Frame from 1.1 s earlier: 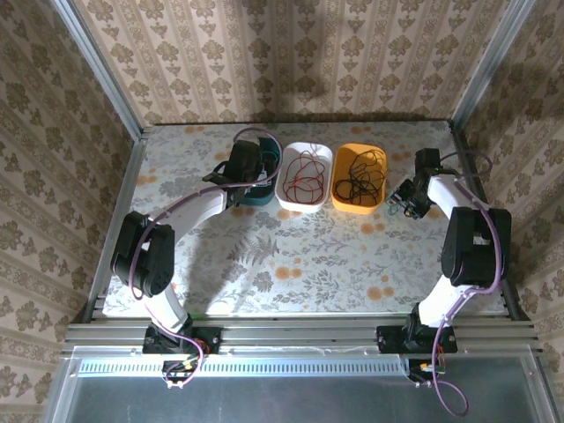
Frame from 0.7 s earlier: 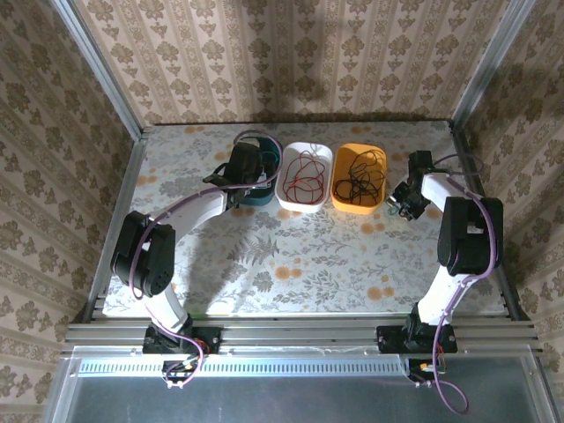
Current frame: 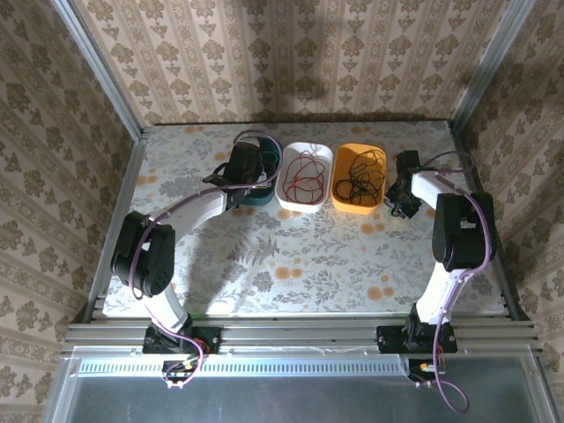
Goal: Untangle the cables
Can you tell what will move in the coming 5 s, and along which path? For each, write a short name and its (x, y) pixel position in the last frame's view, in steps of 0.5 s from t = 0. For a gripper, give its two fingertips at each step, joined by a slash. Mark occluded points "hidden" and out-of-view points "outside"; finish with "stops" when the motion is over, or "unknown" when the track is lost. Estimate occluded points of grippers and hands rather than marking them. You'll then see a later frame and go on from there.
green cable: (390, 205) (390, 206) (369, 195) (348, 185) (341, 182) stops
robot's left gripper: (245, 169)/(268, 168) (257, 165)/(279, 165) (306, 171)/(320, 178) (332, 175)/(340, 184) (340, 181)/(340, 181) (334, 184)/(335, 185) (335, 184)/(335, 185) (333, 188)/(334, 188) (331, 187)/(335, 191) (331, 176)/(334, 181) (332, 175)/(335, 179)
robot's right gripper: (394, 207)/(399, 212) (400, 215)/(400, 215) (388, 199)/(389, 199) (350, 190)/(351, 191) (346, 186)/(346, 186) (354, 178)/(360, 183) (338, 185)/(344, 188) (337, 185)/(341, 187) (341, 186)/(341, 186) (341, 190)/(341, 190) (340, 192)/(340, 192)

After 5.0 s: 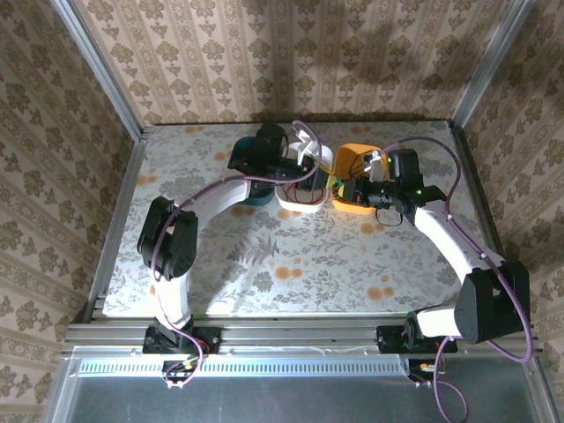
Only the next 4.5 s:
green cable: (337, 183) (337, 182) (301, 169) (265, 155) (265, 160) (263, 166) stops
robot's left gripper: (332, 175)/(335, 179) (333, 175)/(333, 175) (298, 164)/(299, 164) (254, 152)/(254, 152) (232, 156)/(253, 150) (158, 187)/(191, 179) (162, 204)/(192, 202) (159, 212)/(190, 209) (164, 203)/(195, 201) (164, 203)/(195, 201)
robot's right gripper: (340, 192)/(340, 192) (340, 192)/(341, 192) (386, 192)/(386, 193) (376, 194)/(377, 195) (373, 192)/(381, 197) (396, 200)/(427, 211) (386, 196)/(417, 200) (380, 193)/(410, 194) stops

